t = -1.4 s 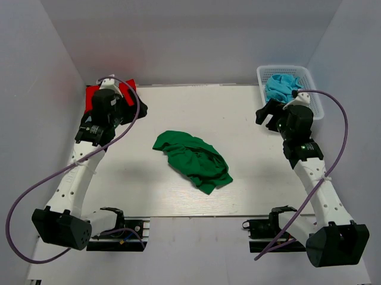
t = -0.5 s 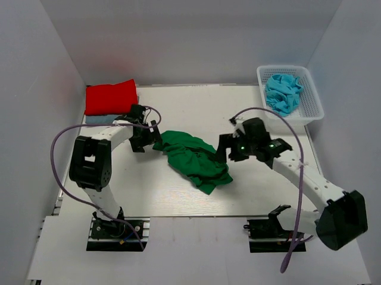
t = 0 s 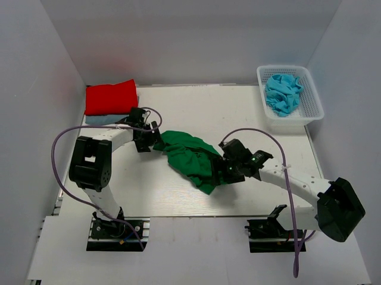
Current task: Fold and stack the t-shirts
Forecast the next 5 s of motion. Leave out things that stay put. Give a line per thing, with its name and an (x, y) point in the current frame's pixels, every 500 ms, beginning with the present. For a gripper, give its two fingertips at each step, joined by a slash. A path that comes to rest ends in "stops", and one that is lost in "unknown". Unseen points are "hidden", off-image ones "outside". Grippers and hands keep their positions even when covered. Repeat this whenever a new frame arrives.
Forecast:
green t-shirt: (195, 159) (195, 159) (195, 159) (194, 159) (196, 153) (200, 123) (212, 113) (222, 132) (213, 154) (208, 149) (206, 147)
robot's left gripper: (151, 150)/(164, 144) (166, 153)/(166, 153) (155, 145)/(155, 145) (153, 146)/(153, 146) (151, 134)/(151, 134) (127, 74)/(127, 74) (72, 66)/(72, 66) (53, 82)/(53, 82) (129, 127)/(129, 127) (119, 127)/(133, 115) (137, 128)/(152, 120)
robot's right gripper: (212, 184)/(227, 181) (228, 177)/(247, 180) (228, 177)/(246, 178) (226, 177)/(233, 177) (234, 170)/(234, 170) (274, 94)/(274, 94) (347, 54)/(347, 54) outside (266, 71)/(266, 71) (232, 81)/(250, 79) (213, 126)/(231, 124)

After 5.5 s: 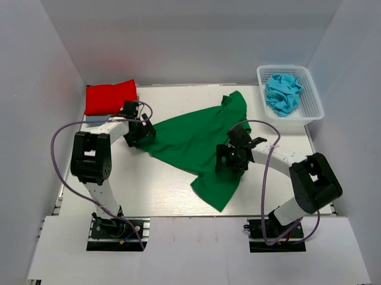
green t-shirt: (206, 147) (206, 144) (205, 143) (205, 143) (203, 137) (201, 118) (205, 121) (194, 151) (203, 181) stops
robot's left gripper: (139, 146)/(154, 137) (128, 172)/(145, 160) (126, 179)/(136, 171) (136, 172)/(136, 172) (138, 155)/(138, 155) (120, 99)/(120, 99) (69, 77)/(69, 77) (51, 96)/(51, 96) (133, 133)/(138, 129) (137, 135)/(152, 125) (137, 161)/(151, 152)
robot's right gripper: (216, 169)/(233, 170) (230, 145)/(247, 148) (239, 152)/(258, 155) (245, 184)/(262, 190) (242, 167)/(242, 167) (286, 91)/(286, 91) (346, 70)/(346, 70) (353, 83)/(353, 83) (253, 112)/(253, 112) (245, 117)/(245, 117) (250, 116)/(250, 116)

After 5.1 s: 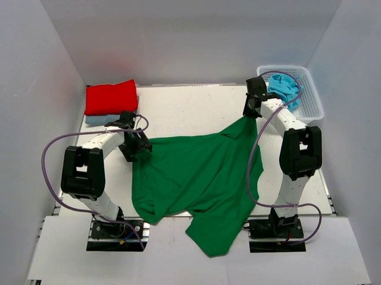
green t-shirt: (201, 180) (201, 180) (201, 174) (199, 150) (196, 115) (188, 151) (199, 160) (206, 162) (206, 162) (206, 155) (204, 130)
robot's left gripper: (138, 160)/(151, 151) (144, 153)/(149, 149) (144, 148)/(144, 148) (120, 110)/(120, 110) (70, 92)/(70, 92) (32, 103)/(32, 103) (114, 97)/(114, 97) (128, 110)/(144, 102) (135, 145)/(151, 137) (145, 162)/(159, 155) (147, 133)/(162, 126)
robot's right gripper: (250, 116)/(250, 116) (251, 120)/(251, 120) (252, 116)/(252, 116) (272, 95)/(272, 95) (322, 72)/(322, 72) (356, 79)/(356, 79) (267, 80)/(267, 80) (235, 90)/(252, 90) (236, 135)/(253, 138) (232, 158)/(248, 163) (228, 122)/(243, 123)

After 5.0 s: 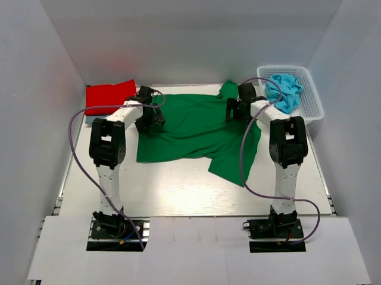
robot's left gripper: (146, 133)/(161, 126) (130, 152)/(147, 144) (141, 155)/(144, 154) (143, 150)/(143, 150) (142, 161)/(142, 161) (156, 123)/(156, 123) (147, 126)/(163, 120) (152, 125)/(161, 123) (156, 129)/(160, 128) (160, 130)/(160, 130) (156, 125)/(156, 125)
robot's right gripper: (228, 120)/(243, 122) (233, 130)/(250, 131) (234, 140)/(251, 141) (235, 142)/(253, 144) (237, 148)/(255, 150) (232, 134)/(249, 136) (229, 134)/(246, 135) (230, 133)/(246, 135) (231, 135)/(248, 136) (232, 137)/(248, 139) (235, 138)/(252, 139)

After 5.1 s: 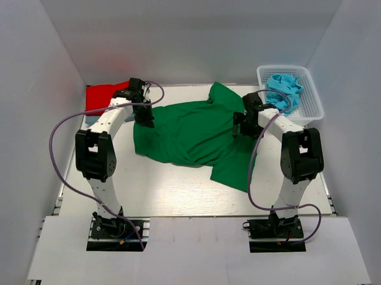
green t-shirt: (204, 136) (204, 136) (204, 136) (204, 136) (204, 136) (204, 136) (204, 137) (204, 137) (201, 132) (203, 116) (208, 111)
robot's left gripper: (154, 127)/(154, 127) (153, 136)/(162, 132) (156, 133)/(163, 129) (157, 131)/(161, 129) (158, 134)/(158, 134) (147, 142)/(147, 142) (143, 152)/(143, 152) (144, 155)/(144, 155) (144, 150)/(144, 150) (130, 110)/(130, 110) (90, 84)/(90, 84)
robot's right gripper: (235, 137)/(253, 139) (237, 141)/(255, 143) (239, 140)/(256, 142) (240, 139)/(257, 141) (241, 142)/(258, 144) (246, 162)/(264, 167) (236, 184)/(252, 190) (237, 186)/(248, 191) (245, 169)/(245, 169) (266, 110)/(266, 110) (316, 64)/(316, 64)

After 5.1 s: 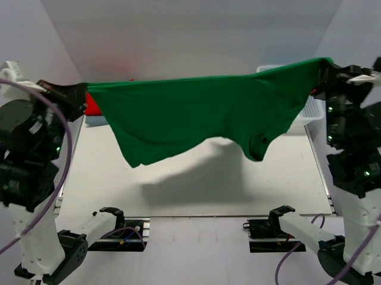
green t-shirt: (208, 111) (206, 153) (199, 176) (197, 174) (199, 165) (199, 162) (200, 167) (201, 169) (201, 170) (200, 166) (200, 161)
robot's left gripper: (82, 82)/(82, 82) (25, 111)/(25, 111) (75, 101)/(75, 101) (128, 117)/(128, 117) (140, 105)/(140, 105) (134, 114)/(134, 114) (128, 124)/(128, 124) (123, 147)/(136, 139) (130, 120)/(146, 110) (141, 133)/(156, 124) (135, 127)/(149, 117)
robot's right gripper: (326, 59)/(326, 59) outside (304, 88)/(304, 88) (248, 108)/(248, 108) (240, 97)/(240, 97) (246, 102)/(246, 102) (249, 132)/(249, 132) (244, 165)/(250, 168) (237, 133)/(254, 137) (231, 137)/(247, 141) (232, 125)/(247, 128)

